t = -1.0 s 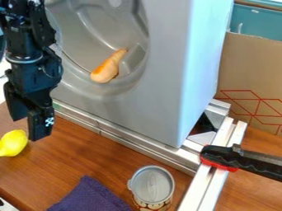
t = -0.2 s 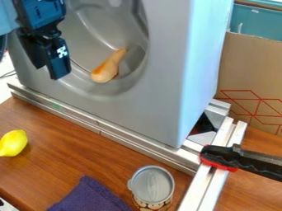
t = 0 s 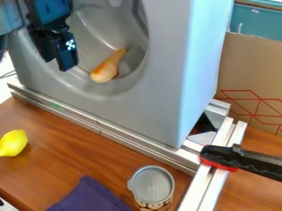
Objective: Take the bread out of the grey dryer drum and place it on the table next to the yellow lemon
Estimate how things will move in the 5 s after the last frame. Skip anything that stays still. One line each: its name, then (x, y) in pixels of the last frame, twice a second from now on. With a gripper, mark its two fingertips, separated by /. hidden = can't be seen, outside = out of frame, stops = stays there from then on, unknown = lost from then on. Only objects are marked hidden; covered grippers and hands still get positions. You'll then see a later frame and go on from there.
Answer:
toy bread loaf: (108, 67) (108, 67) (108, 67) (107, 66) (106, 64) (83, 64) (47, 66) (23, 109) (27, 138) (30, 144) (34, 150)
yellow lemon: (12, 144) (12, 144) (12, 144) (12, 144) (12, 144) (12, 144) (12, 144) (12, 144) (12, 144) (12, 142) (20, 139)
black robot gripper: (48, 60)/(69, 68) (64, 65)/(83, 72) (81, 69)/(100, 74) (83, 70)/(101, 76) (85, 72)/(102, 77) (61, 73)/(79, 80) (20, 74)/(41, 84) (3, 121)/(10, 130) (0, 151)/(10, 159) (0, 158)/(12, 166) (2, 163)/(15, 172)

